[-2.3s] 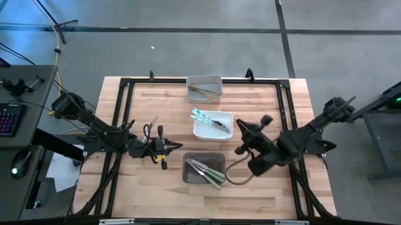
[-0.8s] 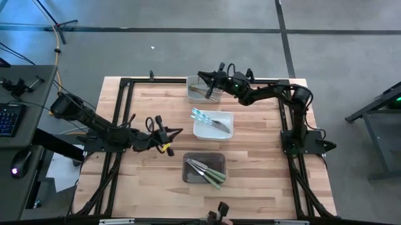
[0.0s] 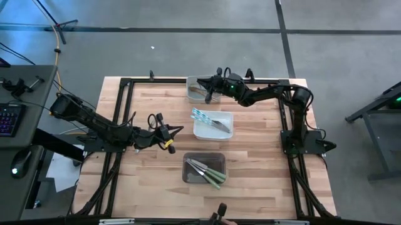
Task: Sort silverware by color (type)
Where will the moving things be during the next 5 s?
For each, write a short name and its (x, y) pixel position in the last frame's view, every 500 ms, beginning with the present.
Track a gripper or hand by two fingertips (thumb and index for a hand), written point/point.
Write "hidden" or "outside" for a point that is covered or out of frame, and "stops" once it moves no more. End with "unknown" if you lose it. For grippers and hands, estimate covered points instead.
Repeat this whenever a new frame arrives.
knife with blue patterned handle: (147, 134) (147, 134) (147, 134) (147, 134) (147, 134) (147, 134) (147, 134) (147, 134) (148, 135) (151, 137) (154, 138)
robot's left gripper: (183, 127)/(183, 127) (183, 127)/(183, 127) (183, 127)/(183, 127) (183, 127)/(183, 127) (184, 129)/(184, 129) (177, 133)/(177, 134) (144, 138)/(147, 142) (140, 139)/(144, 143) (142, 145)/(142, 146) (146, 146)/(146, 147) (139, 148)/(142, 152)
robot's right gripper: (198, 81)/(198, 81) (201, 80)/(201, 80) (211, 86)/(211, 86) (219, 91)/(219, 91) (220, 95)/(221, 94) (223, 101)/(223, 101) (226, 110)/(226, 110) (225, 118)/(225, 118) (225, 121)/(225, 121) stops

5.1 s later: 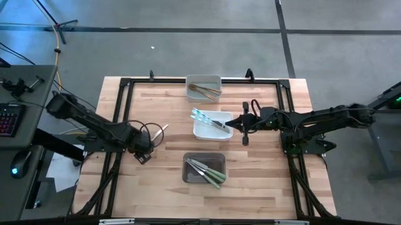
knife with blue patterned handle: (154, 139) (162, 139) (171, 140) (179, 141) (182, 138) (182, 138) (181, 139) (186, 131) (196, 118) (204, 112) (206, 118)
robot's left gripper: (137, 150)/(140, 153) (136, 153)/(137, 154) (154, 160)/(155, 161) (171, 153)/(172, 154) (175, 150)/(175, 151) (176, 151)/(176, 151) (176, 150)/(176, 152) (180, 139)/(180, 145) (180, 137)/(180, 144) (180, 136)/(180, 143) (177, 138)/(177, 145)
robot's right gripper: (225, 124)/(225, 124) (225, 124)/(225, 124) (221, 130)/(221, 130) (199, 144)/(199, 140) (182, 141)/(180, 139) (179, 137)/(178, 138) (180, 137)/(180, 137) (190, 116)/(190, 116) (189, 107)/(189, 107) (202, 108)/(202, 108) (205, 118)/(206, 118)

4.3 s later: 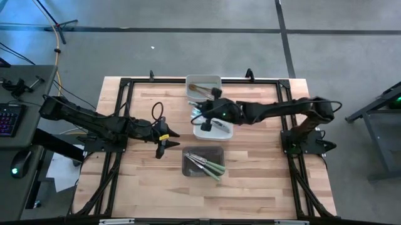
knife with blue patterned handle: (202, 110) (206, 116) (207, 120) (207, 123) (208, 125) (204, 126) stops
robot's left gripper: (180, 137)/(180, 144) (179, 135)/(180, 142) (173, 140)/(173, 147) (178, 144)/(179, 149) (184, 149)/(184, 151) (186, 148)/(186, 149) (179, 145)/(179, 146) (174, 133)/(174, 133) (169, 123)/(169, 123) (164, 117)/(164, 117) (158, 121)/(158, 121)
robot's right gripper: (195, 104)/(195, 103) (205, 117)/(205, 117) (206, 120)/(206, 119) (210, 122)/(211, 119) (240, 123)/(240, 123) (228, 120)/(228, 120) (226, 124)/(226, 124) (240, 122)/(240, 122) (249, 114)/(249, 114) (254, 110)/(254, 110) (255, 108)/(255, 108)

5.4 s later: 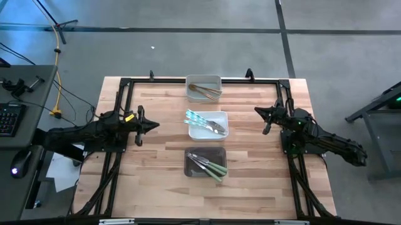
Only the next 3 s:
human hand: outside outside (23, 212)/(6, 191) (26, 191)/(12, 173) (28, 174)/(19, 159) stops

